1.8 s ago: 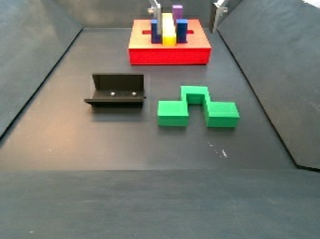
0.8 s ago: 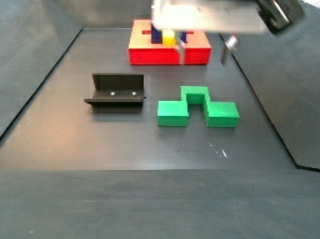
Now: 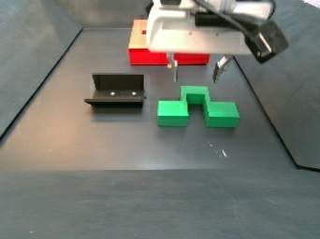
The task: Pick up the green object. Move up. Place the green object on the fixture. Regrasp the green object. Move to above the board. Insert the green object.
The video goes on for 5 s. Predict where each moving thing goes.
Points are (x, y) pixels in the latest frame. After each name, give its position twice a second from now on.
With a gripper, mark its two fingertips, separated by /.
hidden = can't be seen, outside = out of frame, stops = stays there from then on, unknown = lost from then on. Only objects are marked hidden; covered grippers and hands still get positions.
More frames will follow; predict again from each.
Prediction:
green arch-shaped block: (198, 107) (198, 107) (198, 107) (200, 107) (200, 107) (200, 108) (198, 105) (194, 96) (187, 86) (169, 75) (150, 64)
gripper: (174, 80)/(212, 81) (175, 84)/(210, 85) (176, 88)/(211, 90) (186, 98)/(202, 98) (185, 96)/(201, 97) (185, 98)/(201, 98) (185, 94)/(201, 94) (188, 82)/(205, 82) (172, 73)/(190, 75) (153, 60)/(172, 64) (140, 58)/(159, 59)

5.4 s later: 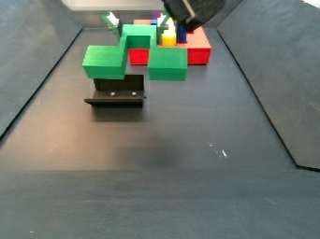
green arch-shaped block: (135, 55) (132, 58) (128, 62) (123, 63) (113, 58) (108, 64) (111, 74) (115, 79) (117, 81) stops
gripper: (129, 42)/(149, 42) (122, 36)/(142, 36) (118, 43)/(136, 43) (113, 44)/(130, 43) (102, 42)/(119, 42) (103, 48)/(120, 50) (106, 58)/(122, 59) (108, 62)/(124, 63) (95, 49)/(133, 51) (91, 26)/(129, 30) (86, 25)/(124, 27)

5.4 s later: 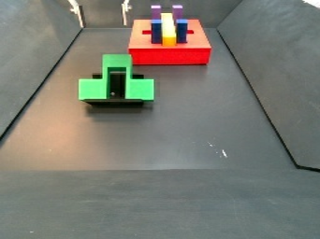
green arch-shaped block: (117, 81) (117, 81) (117, 81) (117, 81) (117, 81) (117, 81) (117, 81) (117, 80) (119, 79) (120, 78) (121, 72)
gripper: (83, 25)/(122, 24) (78, 25)/(119, 23) (85, 19)/(122, 16) (91, 40)/(126, 37) (101, 56)/(135, 51) (102, 62)/(137, 58) (99, 67)/(134, 63) (100, 68)/(135, 64) (109, 64)/(125, 63) (112, 64)/(128, 62) (113, 64)/(129, 62)

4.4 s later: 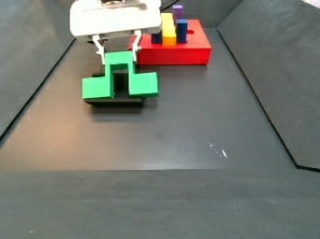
green arch-shaped block: (120, 78) (122, 77) (117, 53) (104, 1) hidden hidden hidden hidden hidden (162, 2) (160, 7)
gripper: (111, 64)/(127, 63) (113, 64)/(129, 62) (108, 43)/(125, 41) outside outside outside outside outside outside outside outside

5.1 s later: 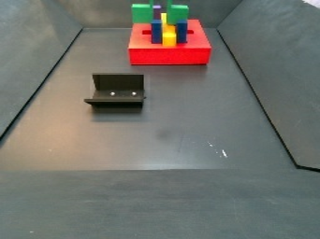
green arch-shaped block: (160, 8) (162, 6) (167, 9) (167, 9) (166, 9) (166, 9) (170, 13) (169, 17) (169, 22) (168, 27) (168, 30)
gripper: outside outside outside outside outside outside outside/(176, 0) (161, 2)/(174, 3) (161, 5)/(173, 6) (160, 11)/(172, 11) (160, 20)/(172, 21)

